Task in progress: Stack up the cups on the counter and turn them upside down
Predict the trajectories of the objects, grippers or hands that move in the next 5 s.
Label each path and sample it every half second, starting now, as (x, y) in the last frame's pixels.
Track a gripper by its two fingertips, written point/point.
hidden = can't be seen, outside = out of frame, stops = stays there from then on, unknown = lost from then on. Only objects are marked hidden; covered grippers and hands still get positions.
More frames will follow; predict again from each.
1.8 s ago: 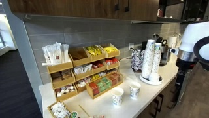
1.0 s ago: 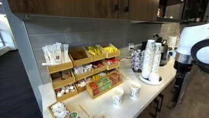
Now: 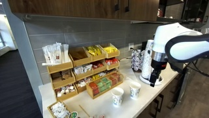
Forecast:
patterned white paper cup: (118, 96) (118, 96) (118, 96) (118, 96) (118, 96) (118, 96) (118, 96) (118, 96) (117, 96) (118, 95) (124, 87)
gripper: (156, 78)/(152, 86) (153, 80)/(147, 86) (145, 85)/(134, 89) (140, 88)/(128, 90) (141, 89)/(128, 91) (137, 92)/(124, 92) (132, 93)/(119, 90) (128, 94)/(118, 91) (125, 94)/(122, 93) (123, 93)/(123, 93) (126, 85)/(125, 85)

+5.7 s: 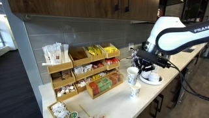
patterned white paper cup: (133, 76) (135, 78) (135, 82) (135, 87) (135, 88) (135, 89) (135, 89) (133, 90) (130, 91) (126, 94) (125, 96)
patterned white paper cup: (135, 90) (135, 90) (135, 90) (135, 90) (135, 90) (135, 90) (135, 90) (133, 91) (131, 92) (127, 94) (127, 96)
gripper: (139, 74)/(139, 73) (142, 75)/(141, 75) (142, 76)/(141, 75) (143, 80)/(140, 79) (144, 84)/(135, 80) (144, 89)/(132, 84) (144, 90)/(132, 86) (141, 91)/(129, 87) (138, 94)/(126, 91) (134, 96)/(122, 92) (132, 98)/(120, 95)

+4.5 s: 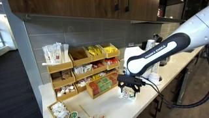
patterned white paper cup: (126, 93) (125, 95) (125, 97) (125, 97) (125, 98) (125, 98) (125, 98) (125, 99) (125, 99) (126, 99) (130, 94)
patterned white paper cup: (127, 94) (127, 95) (126, 96) (126, 97) (126, 97) (126, 97) (126, 97) (126, 98) (126, 99) (127, 98) (131, 93)
gripper: (134, 95)/(123, 92) (132, 98)/(120, 95) (130, 99)/(118, 96) (128, 99)/(117, 96) (130, 95)/(119, 91) (134, 97)/(124, 91) (134, 99)/(126, 92) (135, 100)/(127, 93) (135, 101)/(128, 95) (134, 100)/(129, 95) (139, 94)/(132, 89)

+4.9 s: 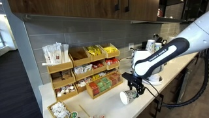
patterned white paper cup: (128, 97) (136, 87) (139, 84) (141, 81) (143, 75) (145, 65) (147, 58) (150, 52) (151, 49) (154, 42) (157, 33)
patterned white paper cup: (129, 96) (136, 86) (140, 82) (141, 80) (143, 73) (145, 64) (148, 57) (150, 51) (152, 47) (155, 40) (157, 31)
gripper: (137, 97)/(131, 92) (144, 85)/(136, 81) (147, 78)/(139, 76) (147, 79)/(139, 76) (149, 68)/(141, 67) (150, 59)/(142, 59) (151, 56)/(143, 56) (154, 43)/(146, 44) (154, 42)/(147, 43) (157, 35)/(150, 37) (162, 20)/(154, 21)

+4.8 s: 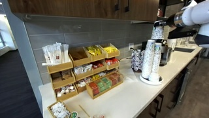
patterned white paper cup: (158, 33) (155, 32) (152, 32) (151, 31) (151, 31) (151, 32) (152, 35) (151, 37) (150, 38) (150, 42) (150, 44)
patterned white paper cup: (158, 31) (155, 31) (153, 31) (152, 30) (152, 29) (152, 31) (152, 33) (151, 35) (151, 36) (150, 41) (150, 43)
gripper: (162, 25)/(154, 26) (160, 18)/(152, 19) (157, 24)/(150, 25) (157, 27)/(150, 27) (157, 25)/(150, 26) (156, 26)/(149, 27) (156, 29)/(149, 30) (155, 31)/(148, 32) (154, 32)/(148, 33) (156, 32)/(147, 34) (157, 33)/(148, 35)

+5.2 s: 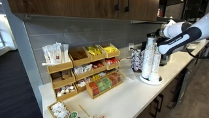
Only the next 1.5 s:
gripper: (156, 34)/(147, 36) (153, 37)/(145, 39) (160, 37)/(152, 39) (166, 30)/(159, 32)

